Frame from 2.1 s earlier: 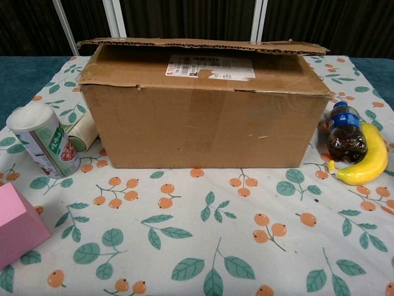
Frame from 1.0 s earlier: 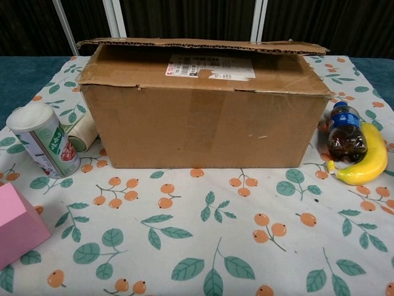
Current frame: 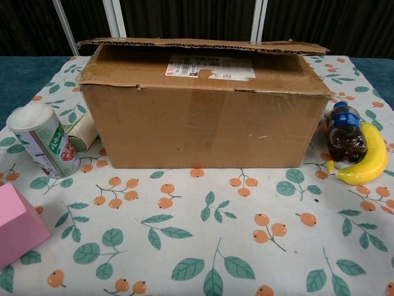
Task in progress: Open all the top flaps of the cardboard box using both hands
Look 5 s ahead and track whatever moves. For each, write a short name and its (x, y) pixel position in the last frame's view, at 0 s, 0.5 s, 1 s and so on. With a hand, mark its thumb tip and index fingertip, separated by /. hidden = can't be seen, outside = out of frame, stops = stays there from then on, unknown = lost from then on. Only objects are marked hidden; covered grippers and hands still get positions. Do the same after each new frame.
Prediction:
right robot hand: outside (355, 55)/(338, 58) (314, 45)/(297, 49) outside outside outside outside outside outside outside outside

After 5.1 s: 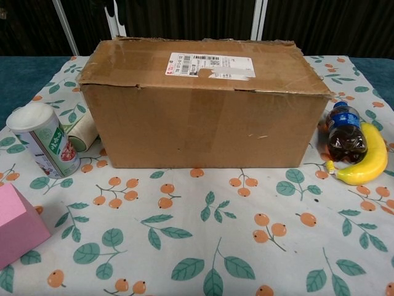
brown cardboard box: (204, 103) (204, 103) (204, 102) (204, 93) (205, 87) (206, 85) (205, 90) (203, 103) (201, 113) stops
left robot hand: (111, 15)/(122, 24) (121, 35)/(132, 42) (119, 38)/(132, 45) outside outside outside outside (161, 67)/(180, 70) (141, 68)/(164, 69) (151, 28)/(167, 21) outside

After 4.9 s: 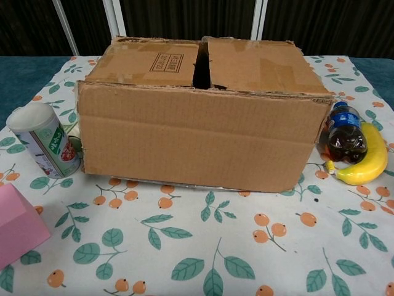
brown cardboard box: (201, 113) (201, 113) (201, 113) (201, 113) (202, 114) (203, 114) (204, 114) (206, 113) (209, 111) (211, 110) (214, 109)
right robot hand: outside outside outside outside (217, 42)/(203, 63) (215, 45)/(205, 70) (220, 43)/(208, 65) (229, 31)/(217, 49) (243, 15)/(233, 36) (261, 4)/(252, 22) (272, 1)/(266, 14)

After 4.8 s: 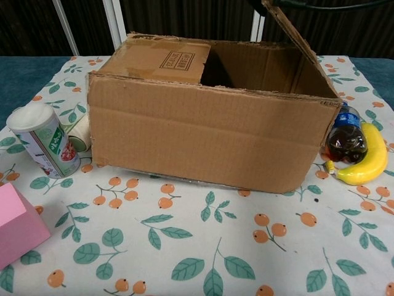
brown cardboard box: (212, 110) (217, 107) (223, 105) (225, 105) (227, 103) (228, 103) (228, 106) stops

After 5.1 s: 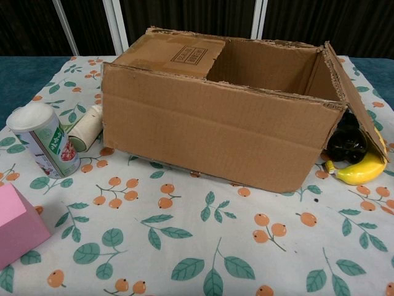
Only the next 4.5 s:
brown cardboard box: (228, 107) (228, 107) (228, 107) (224, 107) (219, 107) (215, 106) (213, 105) (212, 104) (211, 105) (214, 107)
left robot hand: outside (200, 17)/(217, 42) (231, 49)/(235, 71) (225, 41)/(206, 58) (203, 20)/(187, 33) outside outside outside outside outside

